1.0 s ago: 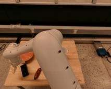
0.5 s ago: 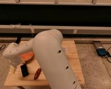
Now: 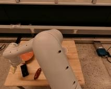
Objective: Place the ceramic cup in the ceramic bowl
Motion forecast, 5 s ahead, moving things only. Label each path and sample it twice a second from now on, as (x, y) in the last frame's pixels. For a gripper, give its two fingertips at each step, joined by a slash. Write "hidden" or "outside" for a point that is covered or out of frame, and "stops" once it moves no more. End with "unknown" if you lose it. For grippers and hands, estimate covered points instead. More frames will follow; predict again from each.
robot's right gripper: (13, 74)/(22, 63) (13, 74)/(22, 63) (13, 74)/(22, 63) (16, 72)/(26, 62) (27, 69)/(37, 60) (38, 66)/(48, 57) (47, 60)/(56, 52) (52, 60)/(62, 53) (55, 61)/(65, 54) (55, 59)/(63, 52) (55, 60)/(62, 54)

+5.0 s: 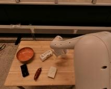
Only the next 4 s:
translucent white cup: (64, 52) (59, 51) (53, 51) (47, 49) (37, 45) (30, 45) (26, 49) (24, 51) (24, 51)
white labelled bottle: (47, 55) (46, 55) (46, 54) (44, 53) (42, 52) hidden hidden hidden hidden
robot's right gripper: (55, 60)/(62, 54) (57, 59)/(60, 57) (53, 55)/(53, 55) (44, 52)/(44, 51) (35, 48)/(36, 48) (28, 50)/(28, 49) (22, 56)/(24, 50) (21, 59)/(24, 50) (20, 58)/(23, 50)

